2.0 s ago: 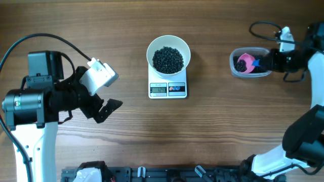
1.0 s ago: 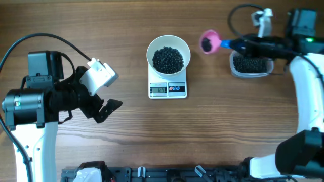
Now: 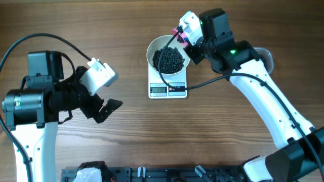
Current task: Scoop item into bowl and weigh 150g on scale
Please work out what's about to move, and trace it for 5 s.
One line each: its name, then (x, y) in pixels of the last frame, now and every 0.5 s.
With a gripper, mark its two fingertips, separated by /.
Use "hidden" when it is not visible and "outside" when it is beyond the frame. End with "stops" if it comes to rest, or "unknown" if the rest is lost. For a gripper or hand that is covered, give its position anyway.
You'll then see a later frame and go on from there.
pink scoop with blue handle: (184, 38) (180, 33) (222, 30) (249, 49) (248, 63) (249, 64) (251, 62) (236, 53) (221, 43) (190, 41) (183, 42)
robot's right gripper: (190, 40)/(190, 39) (187, 35)/(187, 34) (223, 22)/(223, 22) (254, 56)/(255, 56) (243, 63)/(243, 63) (253, 64)/(254, 64) (265, 66)/(265, 66) (262, 62)/(262, 62) (242, 49)/(242, 49) (189, 44)/(190, 44) (189, 45)/(190, 45)

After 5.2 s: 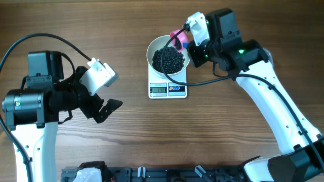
pink scoop with blue handle: (184, 42) (185, 41) (187, 38) (188, 39) (188, 40) (189, 40) (188, 39) (187, 37) (186, 37) (177, 42) (157, 47)
robot's right gripper: (190, 47)/(190, 46) (191, 45)/(191, 45) (192, 43)/(192, 42) (190, 48)/(191, 48) (190, 48)/(191, 48) (194, 46)/(194, 46) (193, 41)/(193, 41) (192, 41)/(192, 41) (191, 42)/(191, 41) (183, 46)/(183, 46) (166, 48)/(167, 48)

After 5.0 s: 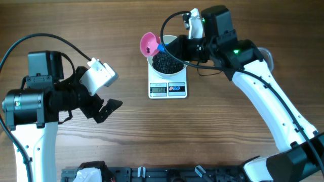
pink scoop with blue handle: (157, 47) (170, 33) (230, 41) (269, 60) hidden hidden (252, 79) (221, 95) (210, 103) (212, 110) (213, 112)
robot's right gripper: (166, 48)/(167, 48) (184, 36)/(184, 36) (244, 46)/(244, 47) (285, 66)/(286, 66) (265, 55)/(265, 54) (259, 51)/(260, 51) (257, 106)/(258, 106) (217, 107)/(217, 107) (215, 110)/(217, 115) (215, 110)/(222, 129) (217, 119)/(221, 143)

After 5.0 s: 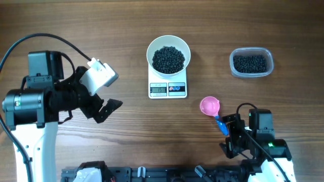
robot's left gripper: (103, 80)/(121, 103) (103, 80)/(121, 103) (103, 80)/(121, 103) (103, 80)/(121, 103) (103, 80)/(121, 103) (103, 80)/(121, 103) (103, 80)/(121, 103) (103, 80)/(121, 103) (103, 80)/(121, 103) (103, 80)/(121, 103) (99, 100)/(123, 120)
robot's right gripper: (217, 119)/(221, 143) (223, 69)/(221, 79) (226, 79)/(219, 100) (238, 78)/(250, 87) (243, 85)/(263, 91) (242, 89)/(264, 92) (234, 92)/(260, 92) (231, 93)/(258, 92) stops

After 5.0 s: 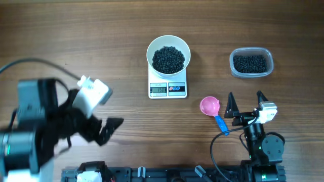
robot's left gripper: (99, 100)/(123, 120) (92, 136)/(123, 155) (95, 131)/(125, 148) (95, 121)/(125, 138) (95, 108)/(125, 122) (97, 101)/(126, 114) (91, 95)/(119, 100) (93, 96)/(119, 98) (92, 96)/(117, 97) (92, 96)/(117, 97) (95, 96)/(120, 98)

